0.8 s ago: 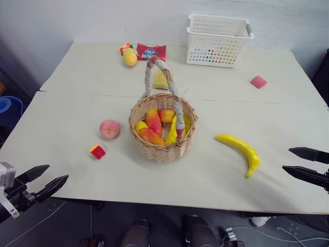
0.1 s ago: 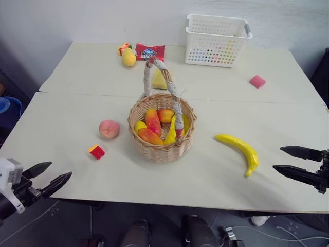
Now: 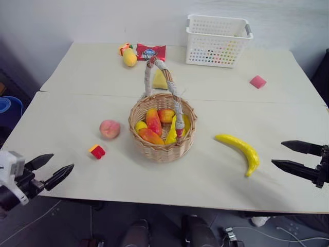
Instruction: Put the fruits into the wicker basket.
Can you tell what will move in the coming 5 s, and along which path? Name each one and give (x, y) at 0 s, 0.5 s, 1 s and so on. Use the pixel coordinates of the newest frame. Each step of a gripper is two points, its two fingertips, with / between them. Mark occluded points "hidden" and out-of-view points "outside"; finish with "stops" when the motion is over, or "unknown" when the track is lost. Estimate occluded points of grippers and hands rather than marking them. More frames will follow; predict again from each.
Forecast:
red and yellow toy block: (97, 151) (97, 151) (93, 151) (62, 154) (42, 155) (46, 153) hidden hidden hidden (46, 153) (46, 153)
pink peach: (109, 129) (109, 129) (109, 129) (109, 129) (109, 129) (110, 128) (111, 123) (133, 108) (158, 110) (165, 117) (165, 117)
left gripper: (54, 154)/(74, 164) (92, 143)/(107, 157) (98, 145)/(106, 153) (73, 148)/(78, 151) (65, 138)/(73, 143) (91, 117)/(103, 129) (107, 119)/(113, 129) (133, 108)/(137, 118) (145, 98)/(151, 115) (153, 108)/(149, 136) (163, 113)/(156, 146)
right gripper: (281, 143)/(271, 161) (220, 145)/(228, 187) (221, 150)/(233, 197) (221, 136)/(228, 178) (221, 123)/(223, 160) (221, 120)/(223, 158) (222, 119)/(223, 158) (223, 119)/(221, 157) (228, 120)/(220, 152) (281, 154)/(263, 174) (288, 162)/(268, 174)

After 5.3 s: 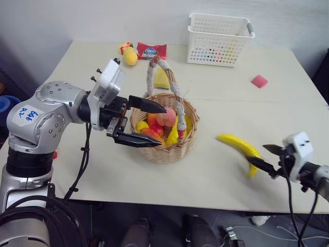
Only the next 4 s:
pink peach: (165, 117) (165, 117) (164, 116) (162, 115) (162, 115) (163, 115) (196, 112) (248, 107) (279, 113)
yellow banana: (242, 150) (241, 151) (208, 129) (152, 99) (147, 116) (146, 119) (178, 115) (231, 107) (260, 111)
wicker basket: (162, 122) (162, 122) (162, 122) (162, 122) (162, 122) (162, 122) (194, 119) (247, 112) (275, 117)
left gripper: (167, 112)/(162, 144) (163, 104)/(162, 136) (151, 96)/(152, 127) (140, 92)/(144, 122) (142, 95)/(146, 126) (144, 95)/(146, 126) (149, 95)/(150, 126) (158, 96)/(157, 126) (165, 98)/(162, 129)
right gripper: (262, 146)/(245, 157) (249, 149)/(241, 153) (218, 126)/(211, 132) (164, 95)/(159, 103) (199, 102)/(190, 117) (183, 119)/(175, 137) (207, 116)/(198, 129) (261, 112)/(254, 118) (289, 117)/(283, 120)

